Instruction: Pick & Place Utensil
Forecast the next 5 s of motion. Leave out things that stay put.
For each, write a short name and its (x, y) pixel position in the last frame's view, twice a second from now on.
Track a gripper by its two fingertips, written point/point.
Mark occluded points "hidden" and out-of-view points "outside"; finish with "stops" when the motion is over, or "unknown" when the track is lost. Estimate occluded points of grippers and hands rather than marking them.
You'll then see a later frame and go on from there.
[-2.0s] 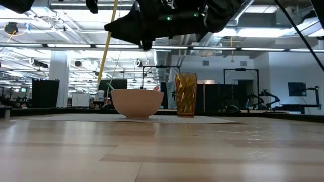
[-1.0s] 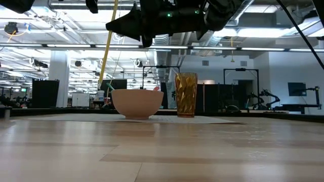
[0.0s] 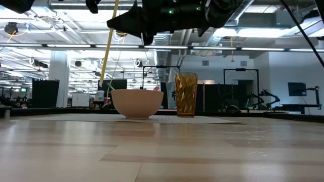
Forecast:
yellow plastic utensil: (110, 34) (134, 45) (158, 55) (182, 66) (184, 77) (188, 87) (190, 84) stops
left gripper: outside outside outside outside outside outside outside outside (75, 19)/(74, 10) (76, 25)/(74, 16) (76, 31)/(74, 23)
right gripper: (107, 23)/(109, 26) (131, 35)/(133, 36) (155, 47)/(158, 47) (179, 59)/(182, 58) (175, 52)/(179, 52) (172, 38)/(176, 38) outside outside (259, 3)/(264, 0) (257, 17)/(262, 10) (254, 24)/(259, 17)

